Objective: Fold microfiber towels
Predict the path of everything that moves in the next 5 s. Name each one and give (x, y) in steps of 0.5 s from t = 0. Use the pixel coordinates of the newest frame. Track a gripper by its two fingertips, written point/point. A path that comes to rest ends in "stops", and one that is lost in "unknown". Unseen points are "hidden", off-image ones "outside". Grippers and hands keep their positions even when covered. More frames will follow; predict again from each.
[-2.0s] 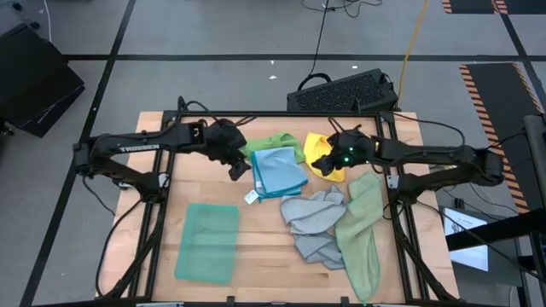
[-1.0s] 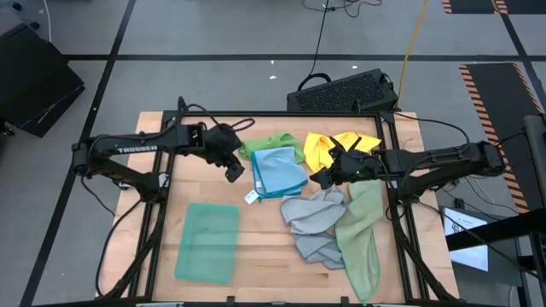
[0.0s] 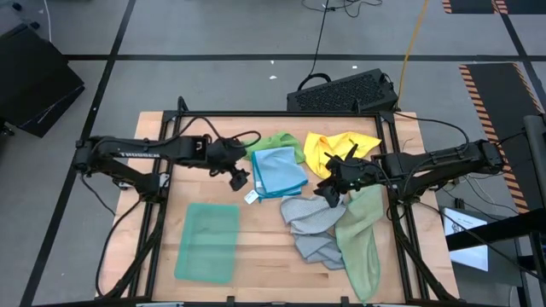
robot's left gripper: (241, 157)/(250, 173) (260, 145)/(265, 158) (260, 154)/(263, 162) (260, 155)/(263, 162) (272, 179)/(271, 192) (273, 188)/(271, 197) (272, 190)/(271, 193) (272, 191)/(272, 193) (266, 190)/(266, 191) (269, 188)/(268, 191) (258, 159)/(260, 172)
robot's right gripper: (314, 191)/(318, 186) (314, 182)/(319, 179) (314, 163)/(320, 161) (306, 167)/(312, 166) (307, 177)/(314, 175) (319, 174)/(326, 172) (319, 173)/(326, 171) (319, 173)/(326, 171) (319, 173)/(326, 171) (317, 172)/(324, 170) (313, 170)/(319, 169)

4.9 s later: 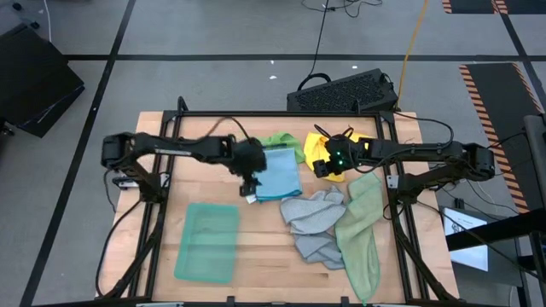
blue microfiber towel: (276, 175) (276, 175) (276, 175) (276, 175) (276, 175) (276, 177) (277, 179) (278, 181) (280, 182) stops
robot's left gripper: (261, 171)/(261, 184) (252, 142)/(254, 153) (258, 150)/(260, 160) (256, 155)/(257, 159) (260, 160)/(260, 160) (262, 167)/(262, 168) (263, 171)/(263, 172) (263, 171)/(263, 171) (263, 178)/(263, 179) (269, 188)/(269, 188) (269, 189)/(269, 191)
robot's right gripper: (314, 171)/(321, 170) (313, 168)/(320, 166) (314, 164)/(321, 162) (315, 161)/(321, 160) (302, 148)/(307, 146) (286, 151)/(287, 142) (287, 157)/(287, 149) (287, 152)/(287, 151) (289, 159)/(289, 158) (296, 169)/(296, 168) (300, 178)/(300, 175)

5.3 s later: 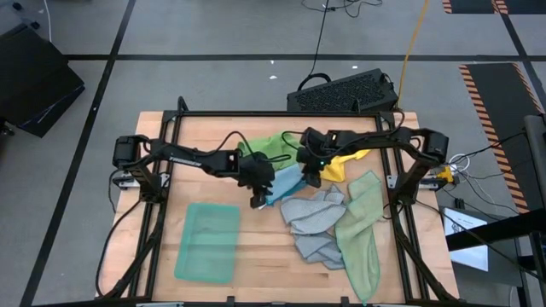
blue microfiber towel: (282, 185) (282, 185) (282, 185) (282, 185) (277, 183) (269, 177) (258, 176) (247, 182) (221, 214) (208, 219) (214, 223)
robot's left gripper: (272, 188)/(272, 195) (267, 170)/(272, 180) (261, 177)/(267, 185) (267, 185)/(267, 187) (266, 179)/(266, 180) (259, 176)/(259, 176) (251, 175)/(251, 175) (242, 181)/(242, 182) (215, 209)/(215, 210) (196, 217)/(196, 218) (206, 225)/(206, 225)
robot's right gripper: (302, 180)/(302, 173) (296, 178)/(298, 172) (293, 174)/(296, 169) (294, 172)/(297, 167) (291, 167)/(297, 162) (282, 161)/(287, 150) (270, 153)/(273, 140) (261, 158)/(260, 146) (254, 166)/(253, 154) (256, 179)/(255, 168) (256, 193)/(256, 182)

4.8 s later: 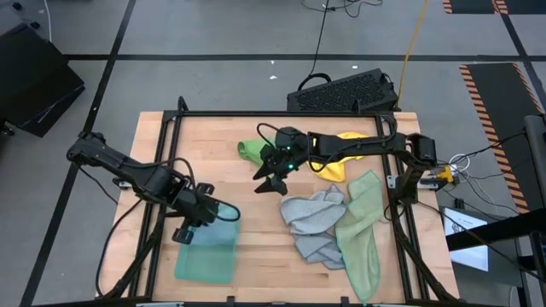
translucent teal tray: (207, 243) (207, 243) (207, 243) (206, 240) (205, 238) (205, 236) (205, 236) (205, 236) (209, 234) stops
robot's left gripper: (207, 224)/(207, 225) (210, 220)/(210, 221) (203, 210)/(202, 212) (201, 204)/(200, 213) (201, 218)/(201, 219) (201, 218)/(201, 218) (192, 221)/(192, 221) (200, 223)/(200, 223) (223, 215)/(223, 216) (230, 209)/(230, 209) (213, 209)/(213, 209)
robot's right gripper: (256, 191)/(255, 179) (258, 196)/(258, 185) (259, 200)/(259, 188) (261, 201)/(261, 189) (262, 203)/(262, 191) (262, 203)/(263, 191) (262, 203)/(263, 192) (262, 204)/(263, 193) (264, 205)/(265, 194) stops

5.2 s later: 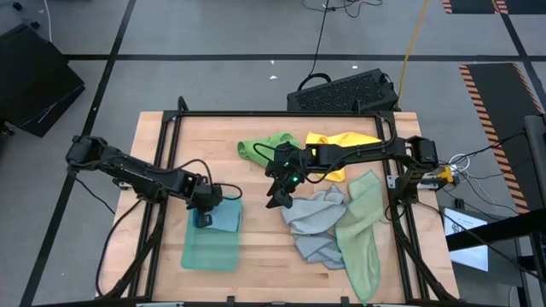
robot's left gripper: (211, 208)/(211, 209) (219, 211)/(219, 211) (218, 233)/(218, 233) (225, 228)/(225, 228) (233, 225)/(233, 225) (229, 226)/(229, 226) (230, 222)/(230, 222) (231, 217)/(231, 217) (213, 232)/(213, 232) (208, 227)/(208, 228) (201, 230)/(201, 230)
robot's right gripper: (267, 207)/(268, 196) (266, 207)/(268, 196) (266, 207)/(268, 196) (267, 207)/(268, 196) (251, 207)/(255, 196) (241, 170)/(245, 166) (238, 180)/(238, 179) (239, 193)/(239, 193) (239, 193)/(239, 193) (239, 202)/(239, 202) (236, 186)/(236, 186)

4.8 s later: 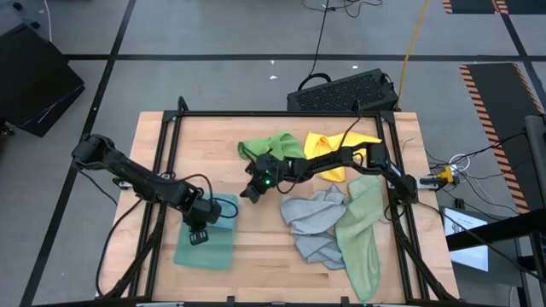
robot's left gripper: (201, 230)/(201, 230) (196, 228)/(196, 228) (198, 226)/(198, 226) (196, 224)/(196, 225) (217, 205)/(217, 206) (243, 165)/(243, 166) (254, 144)/(254, 145) (267, 150)/(268, 151) (284, 159)/(285, 161) (276, 155)/(275, 168) (272, 163)/(270, 175)
robot's right gripper: (240, 196)/(240, 196) (227, 173)/(227, 173) (220, 183)/(220, 183) (223, 189)/(223, 189) (255, 167)/(256, 167) (301, 148)/(301, 148) (324, 154)/(324, 154) (334, 157)/(334, 157) (339, 158)/(339, 158) stops

